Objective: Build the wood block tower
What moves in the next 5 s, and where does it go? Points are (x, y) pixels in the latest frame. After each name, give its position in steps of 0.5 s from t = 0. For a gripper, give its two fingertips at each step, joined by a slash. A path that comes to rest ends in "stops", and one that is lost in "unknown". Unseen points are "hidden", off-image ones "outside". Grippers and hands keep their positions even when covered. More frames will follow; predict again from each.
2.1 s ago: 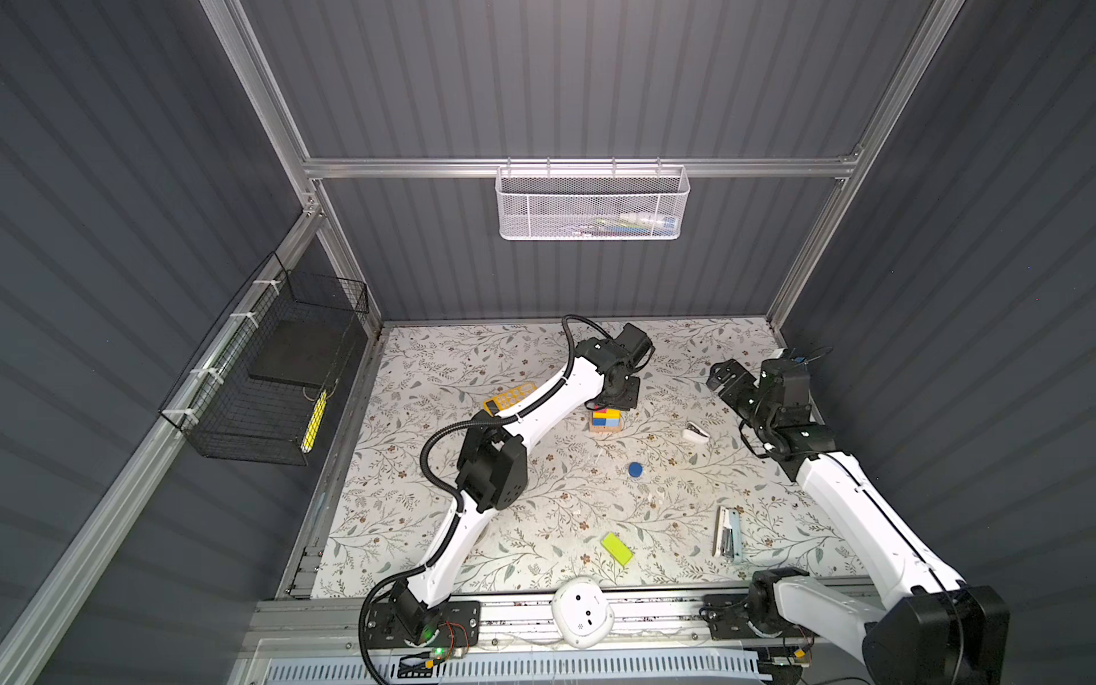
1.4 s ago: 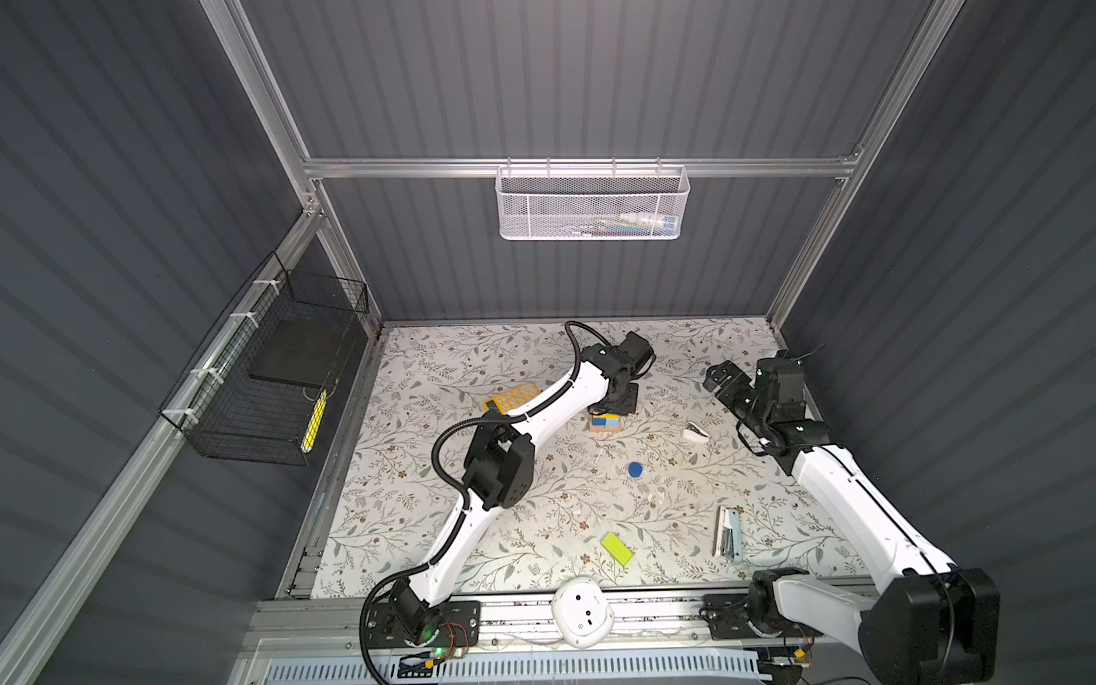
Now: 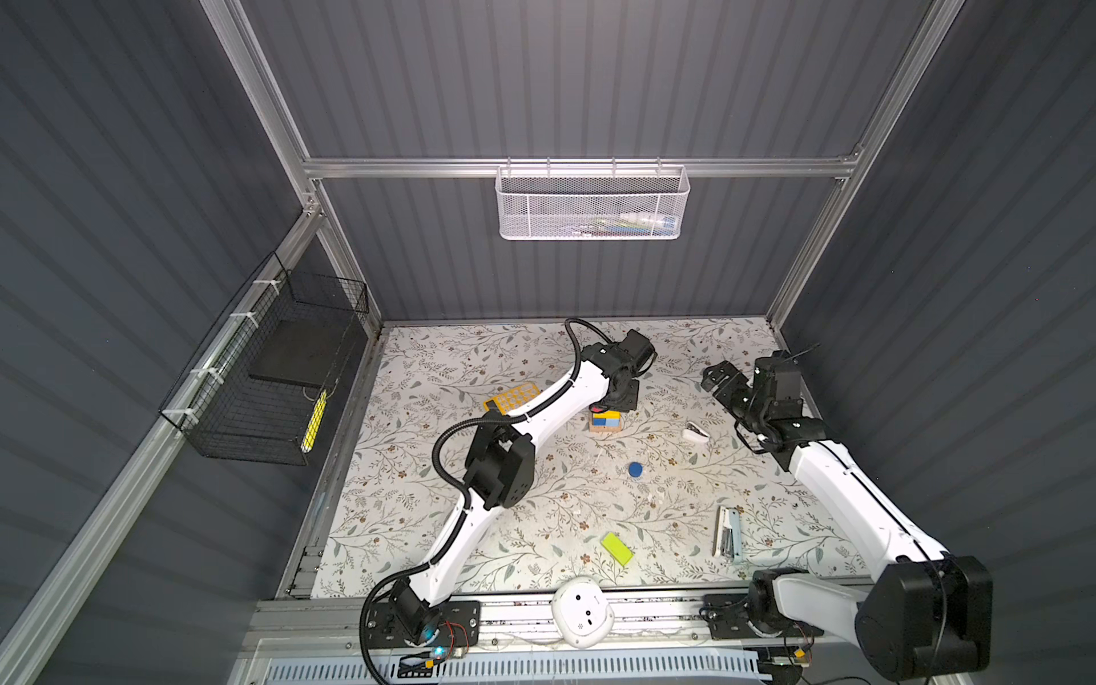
robot's left gripper: (610, 403)/(622, 405) (610, 405)/(622, 406) (608, 405)/(623, 407) (608, 405)/(623, 407) (607, 404)/(623, 406) (609, 402)/(624, 404) (609, 400)/(624, 402) (612, 387)/(628, 388) (600, 359)/(619, 361) (556, 383)/(573, 382) (579, 385)/(591, 384)
robot's right gripper: (706, 370)/(736, 398) (706, 371)/(736, 399) (707, 370)/(736, 399) (705, 370)/(734, 399) (703, 370)/(732, 398) (702, 371)/(730, 399) (701, 371)/(729, 399) (699, 370)/(727, 398) (688, 374)/(713, 400) (644, 378)/(665, 395) (623, 388)/(637, 398)

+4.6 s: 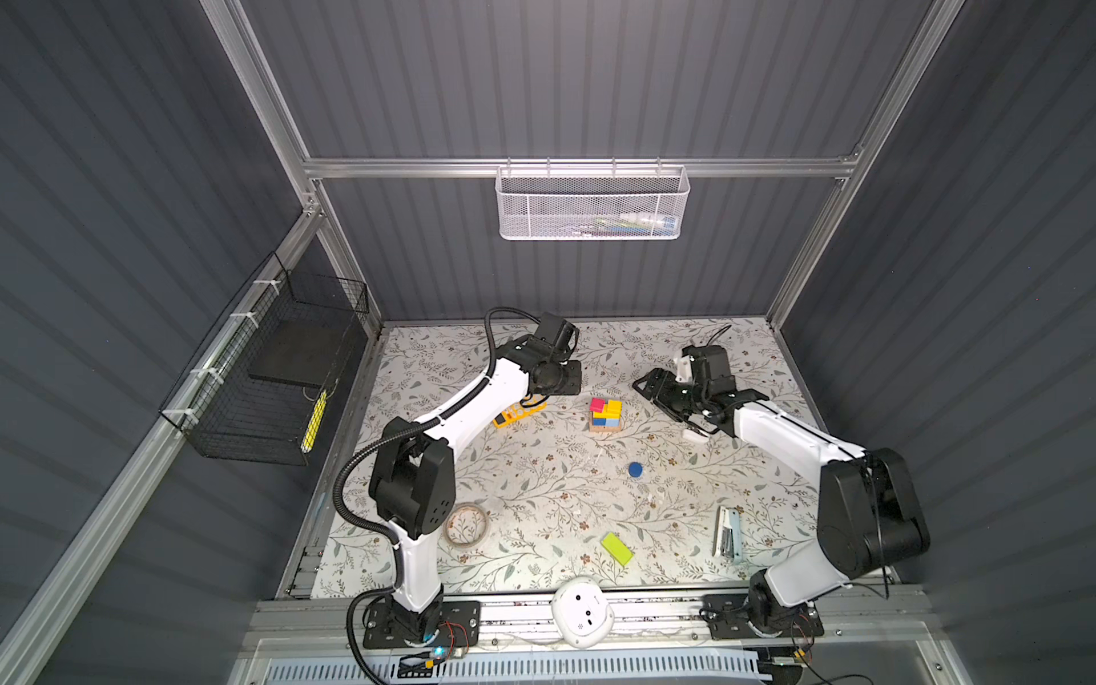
robot's left gripper: (562, 384)/(577, 383) (580, 389)/(592, 388) (585, 394)/(595, 394) (587, 397)/(596, 397) (588, 401)/(597, 400) stops
robot's right gripper: (634, 384)/(654, 399) (622, 389)/(636, 398) (619, 398)/(630, 405) (615, 400)/(624, 406) stops

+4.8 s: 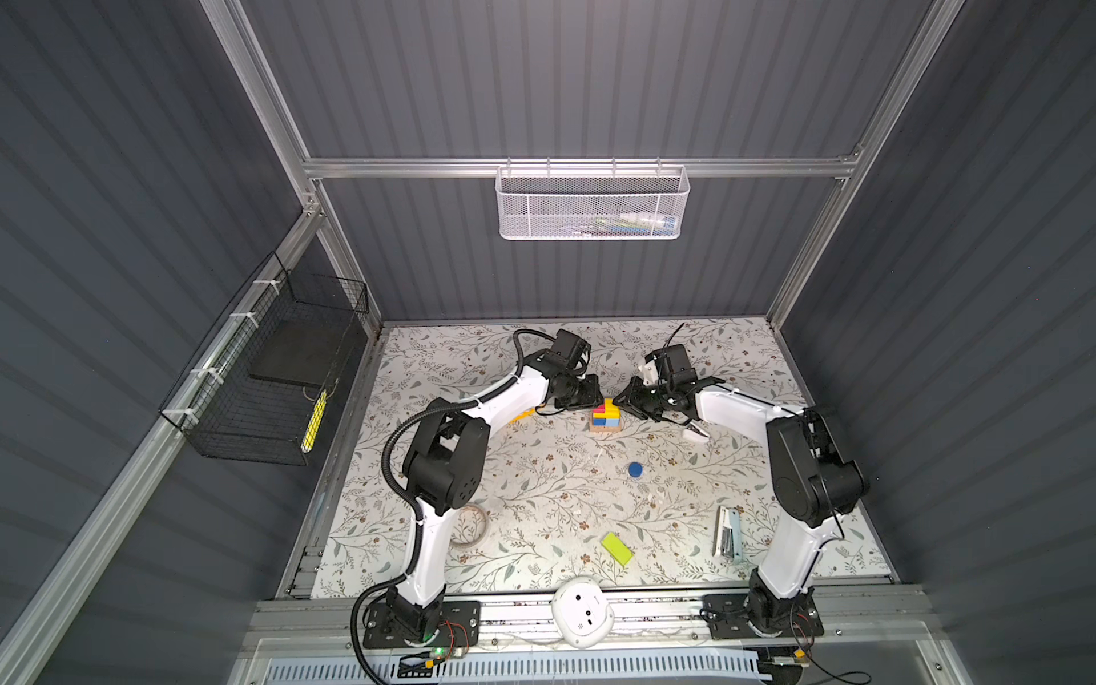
robot's right gripper: (612, 402)/(618, 406) (612, 402)/(618, 405) (613, 401)/(619, 405) (613, 400)/(620, 405) (619, 391)/(629, 396) (625, 366)/(633, 370) (620, 384)/(627, 387) (609, 391)/(616, 394) stops

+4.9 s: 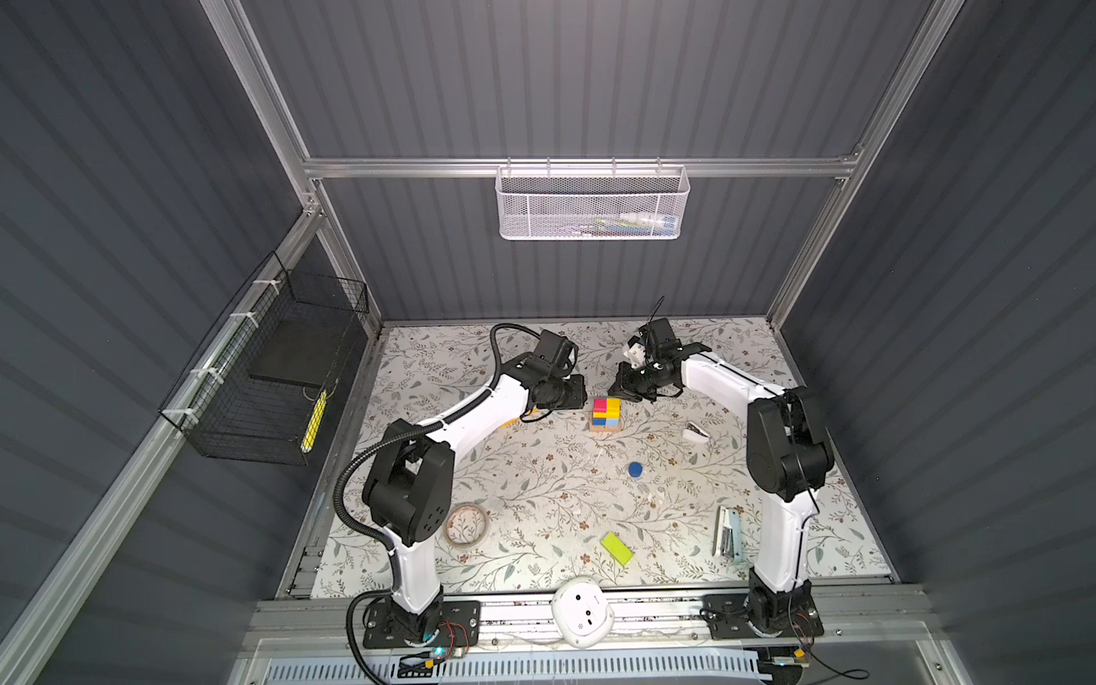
robot's right gripper: (607, 393)/(610, 394) (607, 394)/(609, 395) (604, 393)/(610, 396) (604, 394)/(608, 396) (605, 395)/(608, 396) (603, 394)/(609, 397) (601, 385)/(613, 391) (623, 383)/(640, 390) (641, 425)/(658, 432) (620, 397)/(634, 403) (616, 396)/(627, 403)

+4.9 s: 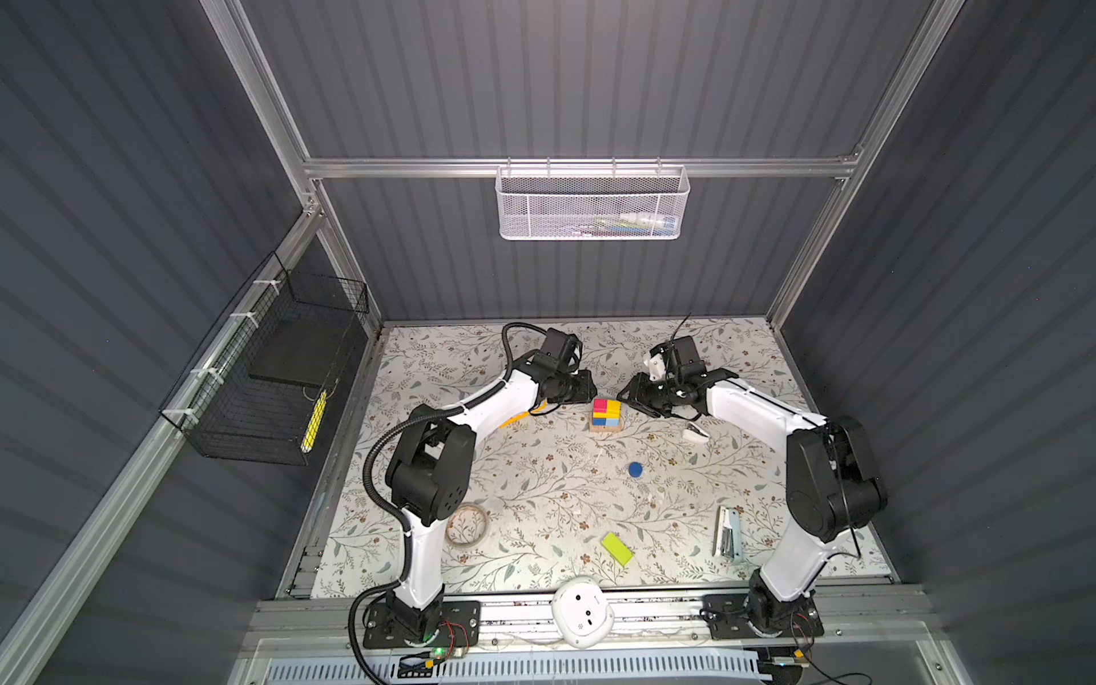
robot's left gripper: (585, 393)/(597, 392) (588, 394)/(599, 393) (589, 394)/(599, 393) (589, 394)/(599, 393) (589, 395)/(599, 394) (589, 396)/(599, 395) (589, 396)/(599, 395) (576, 388)/(588, 387) (559, 395)/(572, 394) stops
robot's right gripper: (617, 397)/(629, 404) (616, 394)/(625, 400) (614, 396)/(623, 402) (614, 399)/(621, 404) (613, 400)/(620, 404) (612, 398)/(620, 403) (613, 393)/(625, 400) (620, 422)/(635, 428) (611, 522)/(621, 522) (610, 552)/(614, 552) (610, 564)/(611, 563)

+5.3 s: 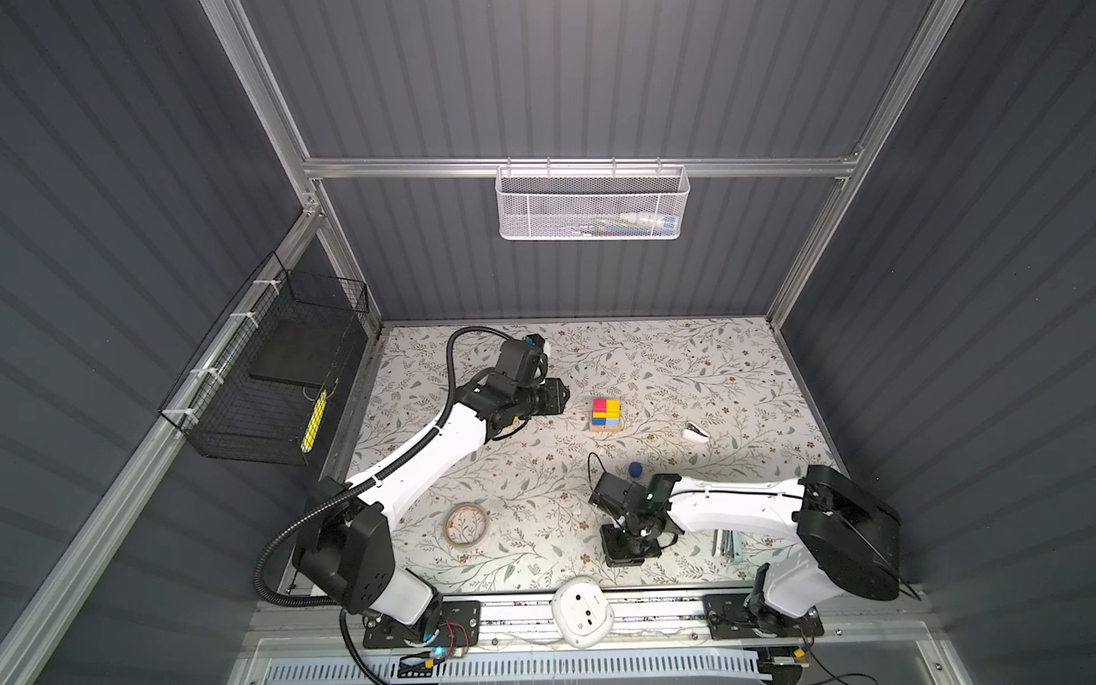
robot's left gripper: (556, 396)/(570, 395) (555, 396)/(569, 395) (553, 397)/(568, 396) (552, 396)/(566, 396) (550, 396)/(564, 396) (549, 396)/(564, 395) (549, 396)/(564, 395) (549, 396)/(564, 396) (548, 396)/(563, 395) (536, 392)/(551, 392) (516, 384)/(530, 382)
robot's right gripper: (614, 564)/(616, 564) (622, 553)/(623, 553) (633, 538)/(634, 538) (631, 535)/(659, 531) (620, 533)/(655, 517) (613, 532)/(645, 513) (615, 530)/(642, 513) (616, 532)/(641, 516) (617, 527)/(641, 514) (602, 467)/(629, 461) (598, 424)/(624, 422)

